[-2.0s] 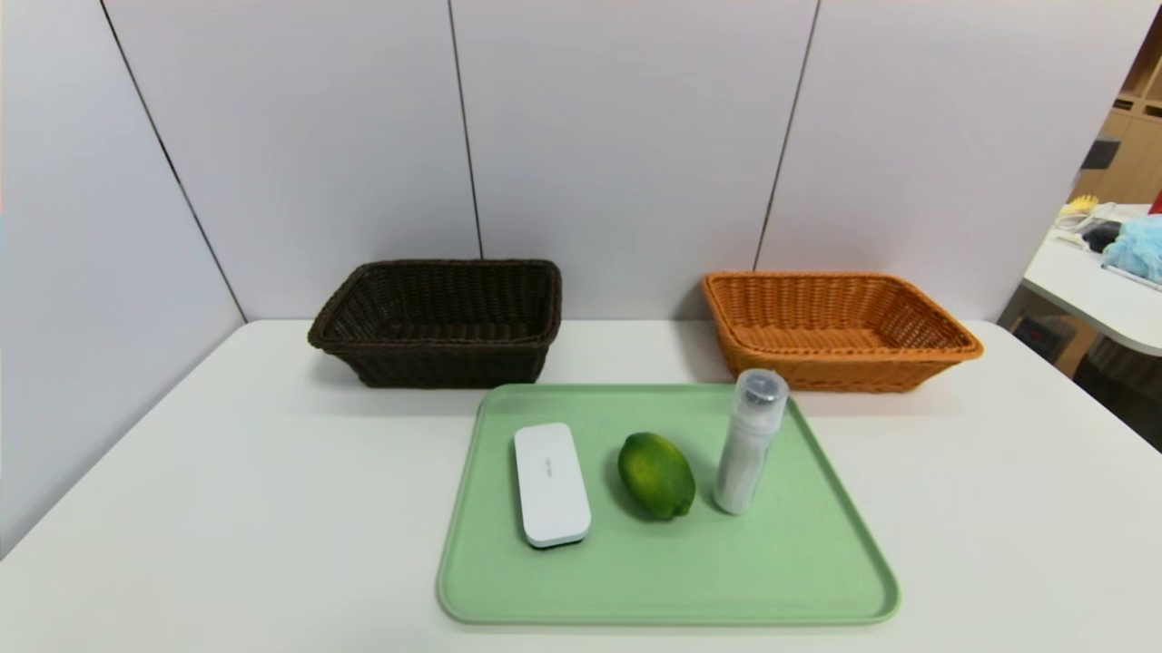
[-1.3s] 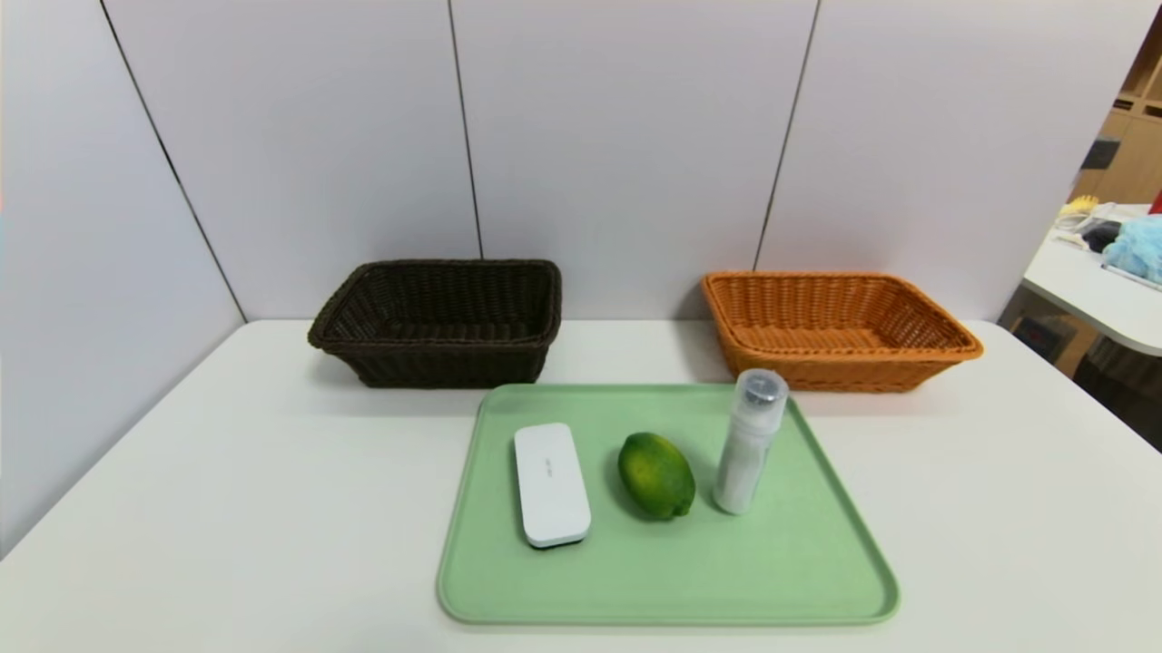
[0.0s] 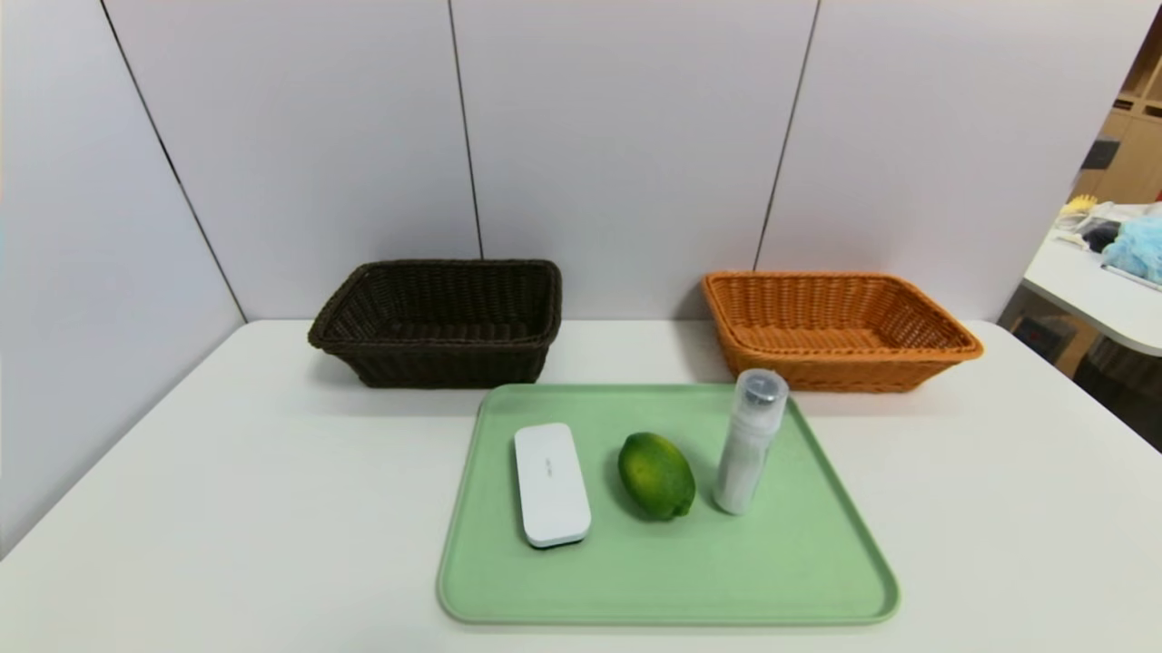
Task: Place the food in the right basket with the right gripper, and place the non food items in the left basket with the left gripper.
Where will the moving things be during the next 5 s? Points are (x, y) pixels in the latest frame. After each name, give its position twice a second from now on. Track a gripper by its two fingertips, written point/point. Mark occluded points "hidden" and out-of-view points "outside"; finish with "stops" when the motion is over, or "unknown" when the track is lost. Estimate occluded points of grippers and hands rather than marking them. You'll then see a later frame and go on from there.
robot's left gripper: outside outside outside/(73, 527) outside/(99, 533) (1, 501)/(120, 516) (143, 421)/(238, 442) (267, 400)/(364, 422) (301, 426)/(396, 450) (312, 436)/(407, 464) (313, 444)/(408, 473) (310, 452)/(404, 485)
robot's right gripper: outside outside outside (1054, 496)/(1132, 431) (975, 489)/(1045, 421) (942, 498)/(1011, 430) (929, 498)/(997, 431) (897, 494)/(963, 428) (827, 473)/(889, 409) (759, 455)/(820, 398) (721, 435)/(781, 385)

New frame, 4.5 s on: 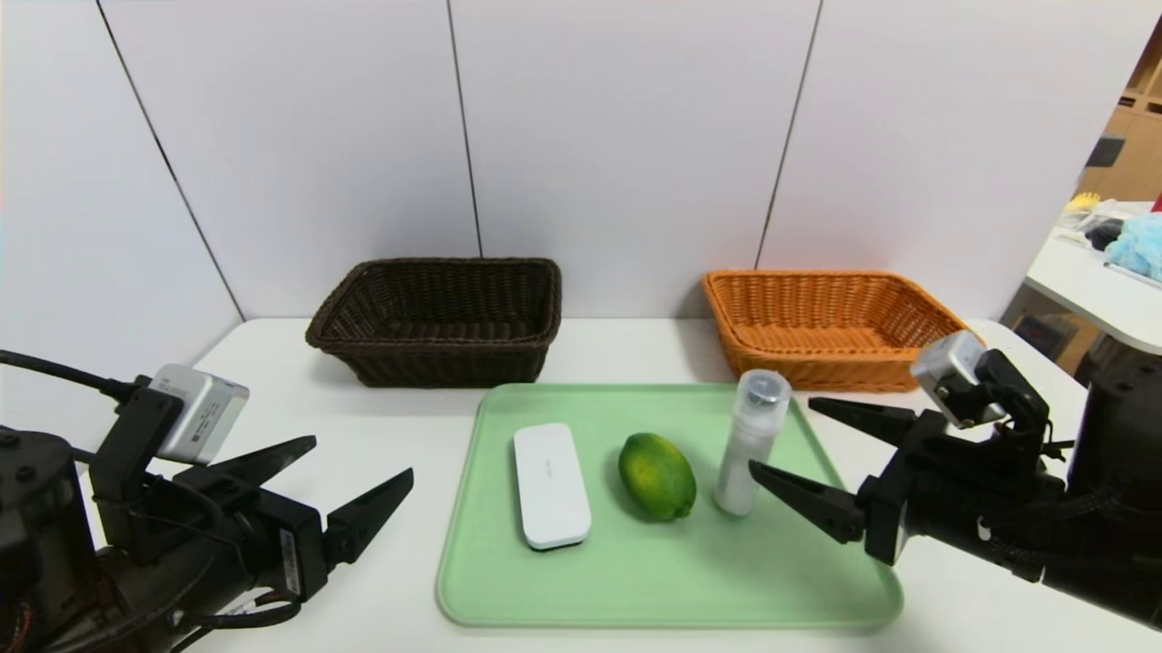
white bottle with clear cap: (750, 441) (752, 436) (754, 432) (744, 419) (730, 390) (703, 302) (639, 236) (575, 204) (538, 202) (530, 241) (522, 280)
robot's right gripper: (762, 455)/(823, 398) (722, 435)/(782, 385) (723, 425)/(768, 391) (733, 415)/(749, 401) (720, 392)/(738, 378) (695, 299)/(714, 287) (627, 232)/(647, 219) (566, 200)/(586, 189) (514, 225)/(532, 214) (501, 284)/(517, 273) (508, 276)/(524, 265)

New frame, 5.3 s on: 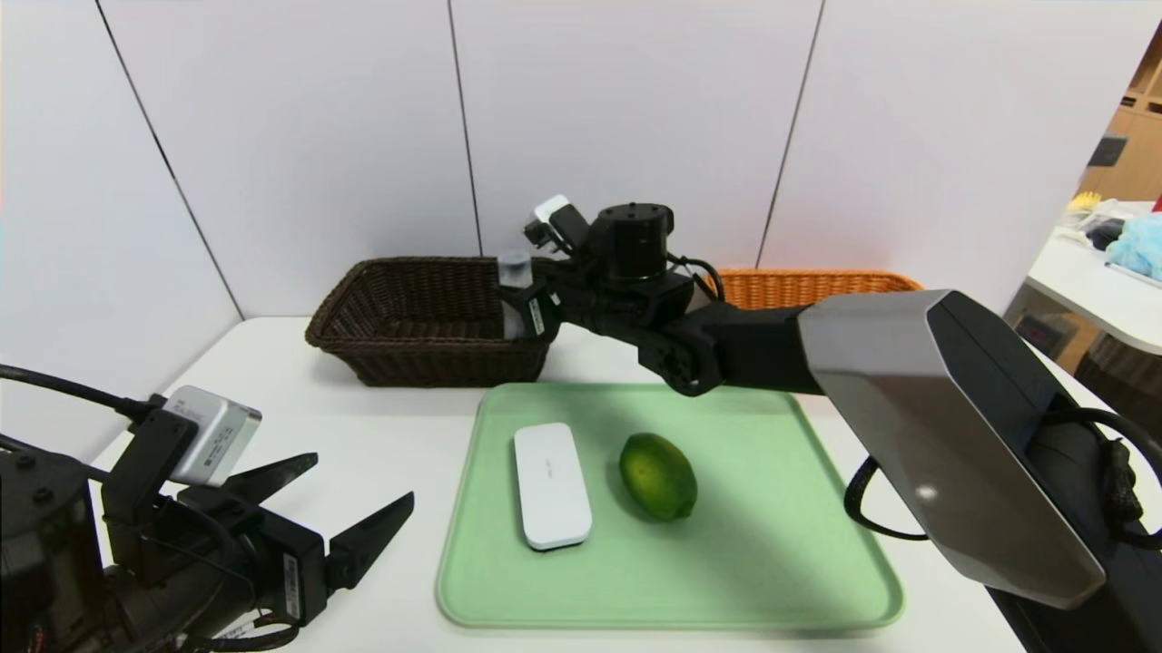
white bottle with clear cap: (517, 301) (495, 310) (472, 319) (454, 326) stops
robot's left gripper: (316, 461)/(409, 496) (314, 464)/(407, 499) (313, 463)/(406, 498) (310, 466)/(403, 503) (301, 470)/(394, 510) stops
robot's right gripper: (504, 273)/(534, 253) (501, 260)/(551, 228) (527, 266)/(583, 224) (584, 296)/(644, 244) (644, 326)/(709, 263) (697, 367)/(767, 303) (686, 375)/(767, 320) (650, 404)/(739, 356) (642, 441)/(728, 389) (646, 467)/(730, 412) (630, 465)/(714, 413)

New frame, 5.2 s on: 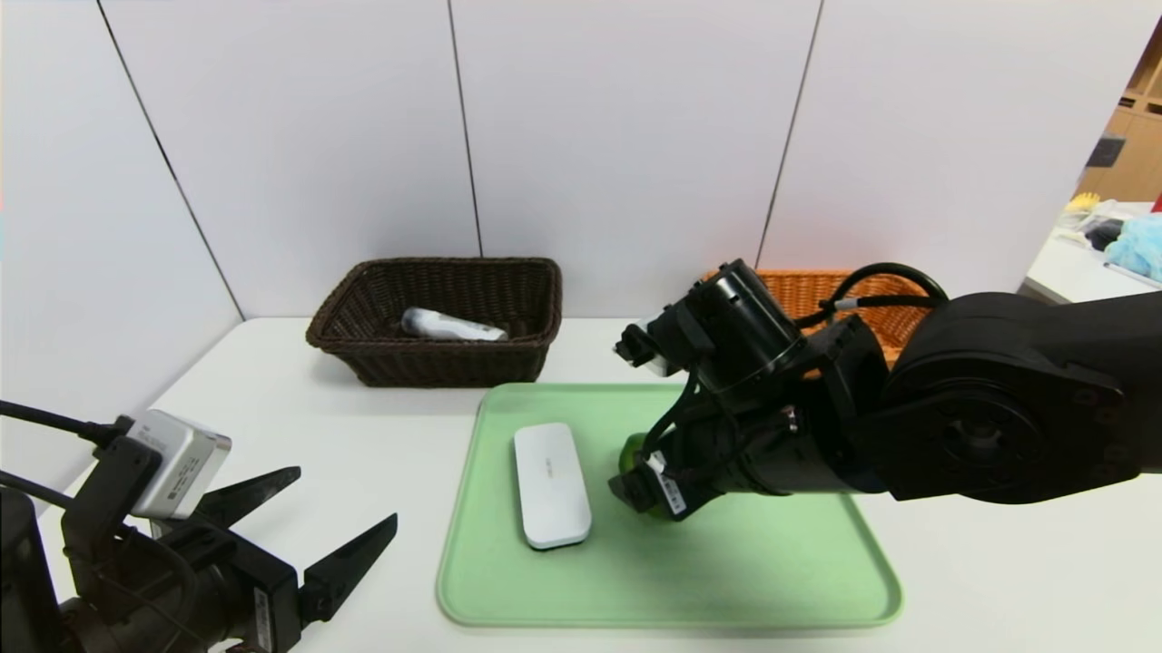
green lime: (657, 475) (657, 475) (657, 475) (657, 475) (657, 467) (657, 445) (657, 423) (698, 367) (754, 299) (810, 231) (825, 234)
robot's right gripper: (625, 470)/(707, 417) (624, 479)/(704, 426) (627, 489)/(704, 436) (630, 488)/(704, 438) (640, 473)/(684, 443) (643, 466)/(686, 436) (645, 435)/(688, 404) (675, 329)/(723, 301) (750, 253)/(801, 227) (807, 221)/(858, 198) (835, 216)/(882, 197)

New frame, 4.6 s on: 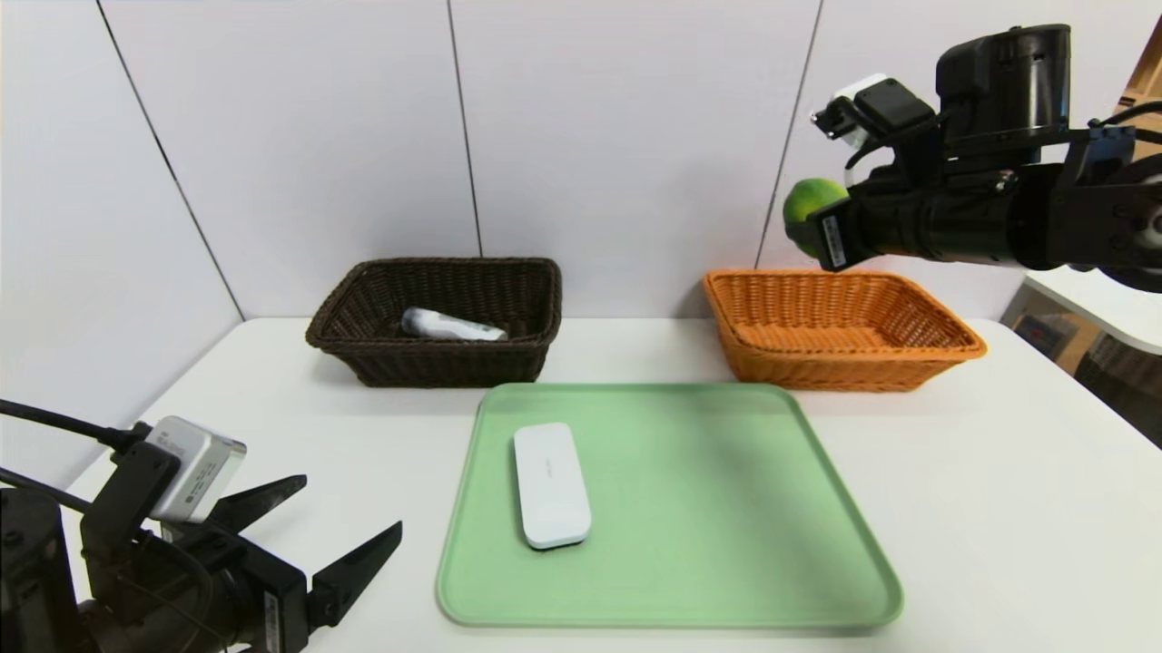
green lime: (821, 218) (826, 238) (832, 258) (836, 279) (826, 308) (819, 324) stops
robot's right gripper: (814, 217)/(865, 194) (839, 223)/(885, 205) (838, 253)/(883, 242) (828, 271)/(871, 260) (816, 298)/(856, 288) (806, 315)/(851, 303) (798, 313)/(859, 297) (813, 308)/(886, 289) (869, 289)/(962, 264) (915, 359)/(1021, 334) (926, 431)/(1034, 407)

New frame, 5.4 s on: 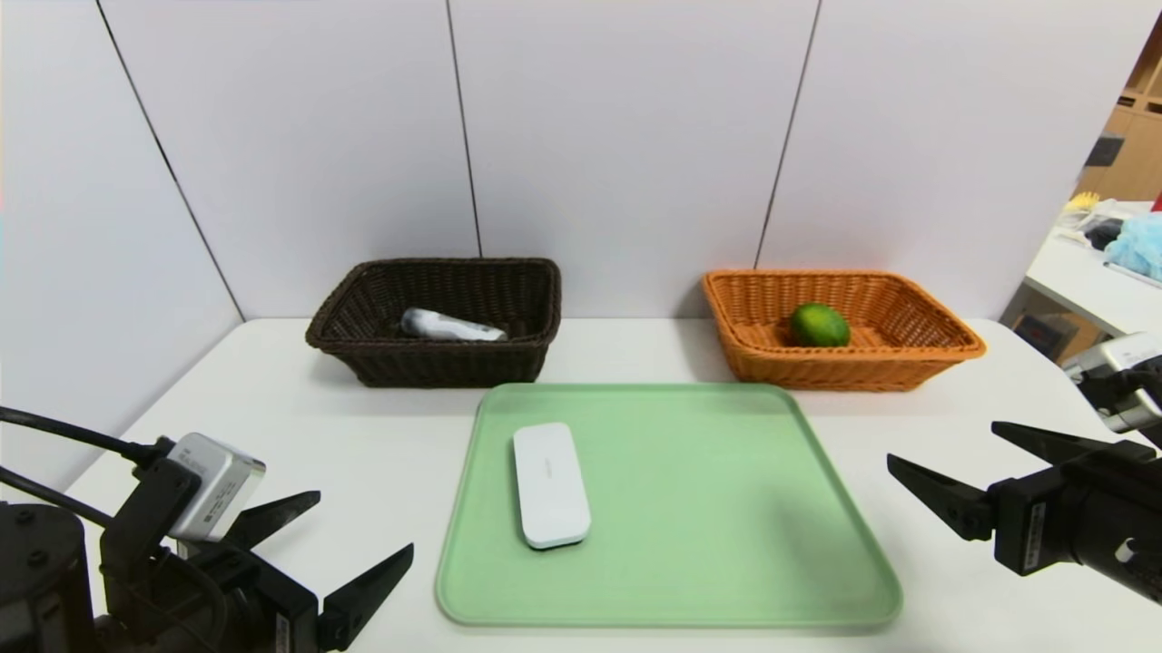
flat white case: (550, 484) (550, 484) (550, 484) (550, 484) (550, 484) (550, 484) (550, 484) (550, 484) (547, 483) (540, 481) (508, 424)
robot's left gripper: (318, 497)/(408, 545) (353, 450)/(445, 489) (445, 471)/(548, 512) (490, 467)/(602, 487) (513, 464)/(620, 473) (520, 477)/(619, 481) (506, 471)/(599, 469) (500, 489)/(591, 488) (510, 491)/(572, 490) (513, 490)/(567, 489) (486, 413)/(547, 411)
robot's right gripper: (905, 452)/(1008, 422) (910, 480)/(1012, 447) (913, 500)/(1013, 465) (907, 506)/(1006, 468) (912, 523)/(1011, 482) (915, 532)/(1012, 489) (920, 536)/(1017, 493) stops

